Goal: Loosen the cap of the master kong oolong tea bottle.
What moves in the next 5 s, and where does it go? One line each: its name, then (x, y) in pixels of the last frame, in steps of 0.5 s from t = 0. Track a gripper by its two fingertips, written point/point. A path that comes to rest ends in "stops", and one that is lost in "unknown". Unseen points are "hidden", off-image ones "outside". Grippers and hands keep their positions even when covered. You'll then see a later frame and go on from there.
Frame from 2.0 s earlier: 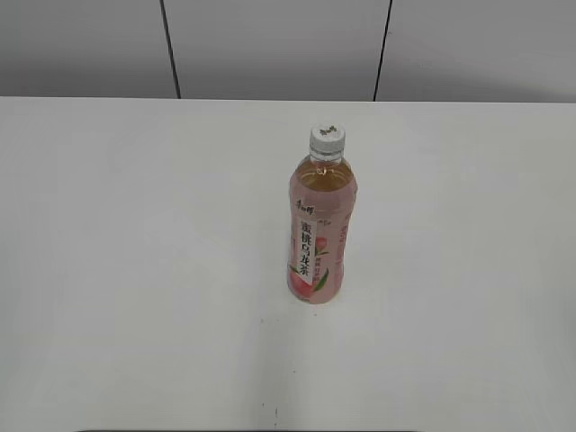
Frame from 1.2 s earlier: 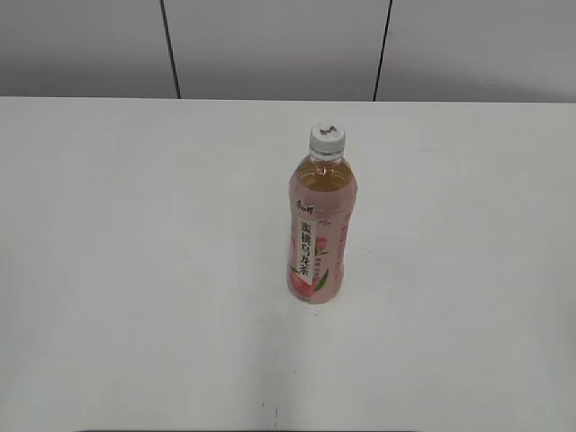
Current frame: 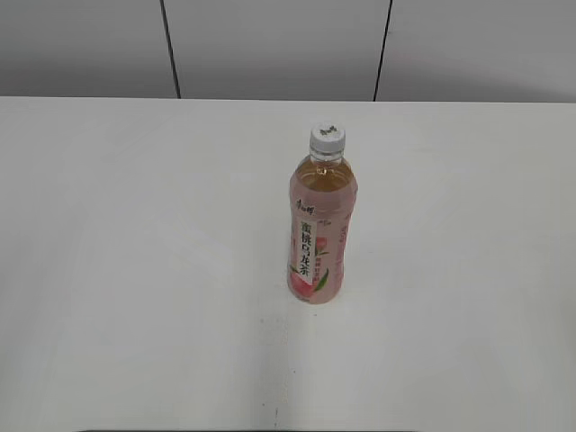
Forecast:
robot's left gripper: outside outside outside (107, 162)/(140, 178) (184, 202)/(214, 238) (236, 220)/(259, 262) (285, 199)/(309, 236) (305, 202)/(328, 239) (330, 196)/(354, 231) (332, 197)/(350, 223) (334, 199)/(351, 225)

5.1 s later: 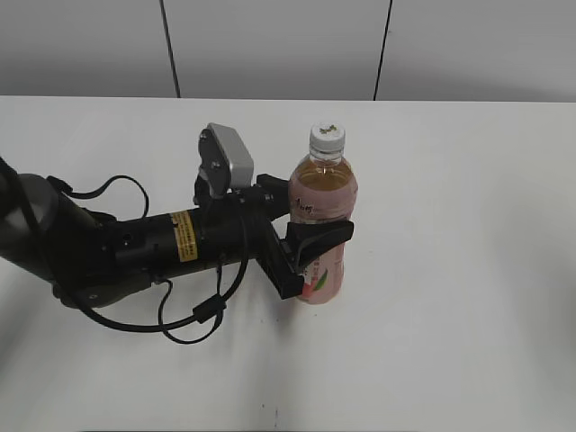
robot's right gripper: outside (499, 145)/(534, 140) (320, 88)/(357, 86) (310, 117)/(347, 114) (308, 144)/(344, 140) (312, 154)/(337, 145) (324, 161)/(322, 139) (327, 165)/(324, 134) (282, 130)/(321, 107) (292, 110)/(350, 109) (288, 125)/(341, 125)

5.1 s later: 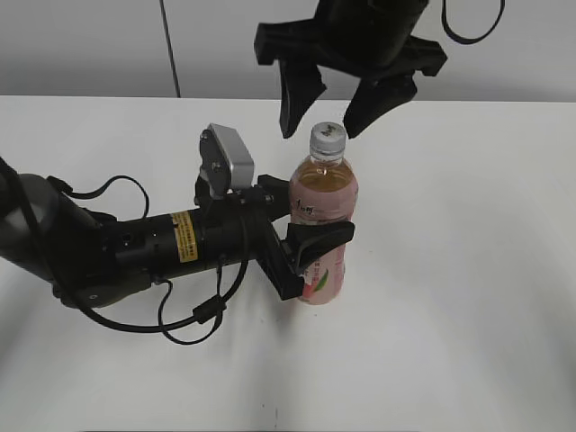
robot's right gripper: (290, 133)/(343, 132) (300, 148)/(346, 146) (313, 152)/(336, 143) (329, 159)/(321, 137) (326, 162)/(317, 135) (298, 148)/(318, 116) (292, 64)/(347, 64) (299, 123)/(353, 122) (295, 134)/(347, 133) (299, 134)/(340, 134) (299, 134)/(340, 134)

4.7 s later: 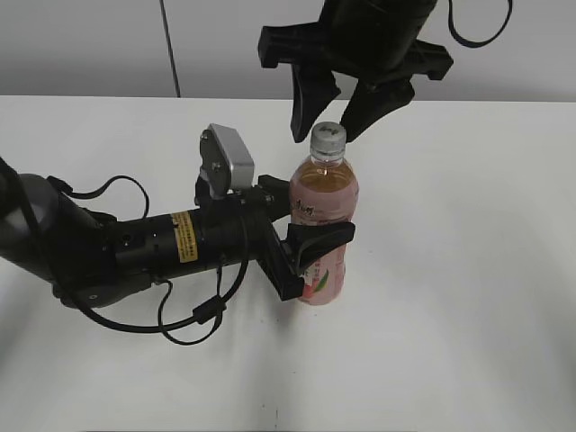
white bottle cap: (328, 138) (328, 137) (328, 137) (328, 137) (326, 131) (352, 86) (451, 179) (511, 291) (494, 294) (485, 296) (485, 296)
robot's right gripper: (299, 134)/(340, 134) (303, 134)/(339, 133) (310, 142)/(337, 140) (318, 151)/(326, 131) (325, 152)/(318, 129) (327, 84)/(333, 63) (451, 131)/(474, 123) (495, 296)/(517, 290) (473, 301)/(494, 297) (460, 305)/(505, 297) (469, 272)/(517, 265)

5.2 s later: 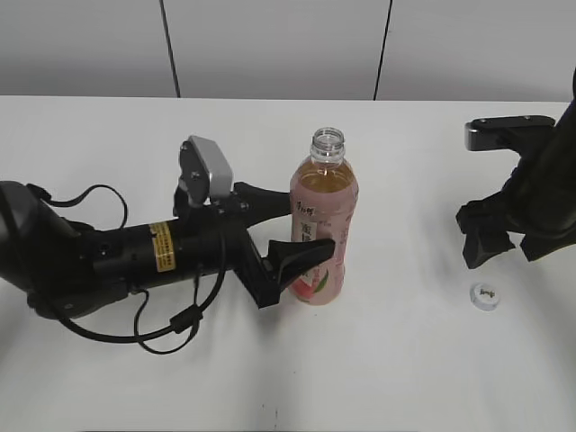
robot's left gripper: (309, 208)/(331, 241) (283, 203)/(302, 240) (254, 136)/(276, 175) (118, 133)/(156, 153) (19, 173)/(62, 191) outside outside stops
robot's right gripper: (474, 265)/(523, 257) (484, 256)/(535, 249) (496, 251)/(550, 245) (518, 250)/(573, 241) (541, 240)/outside outside outside stops

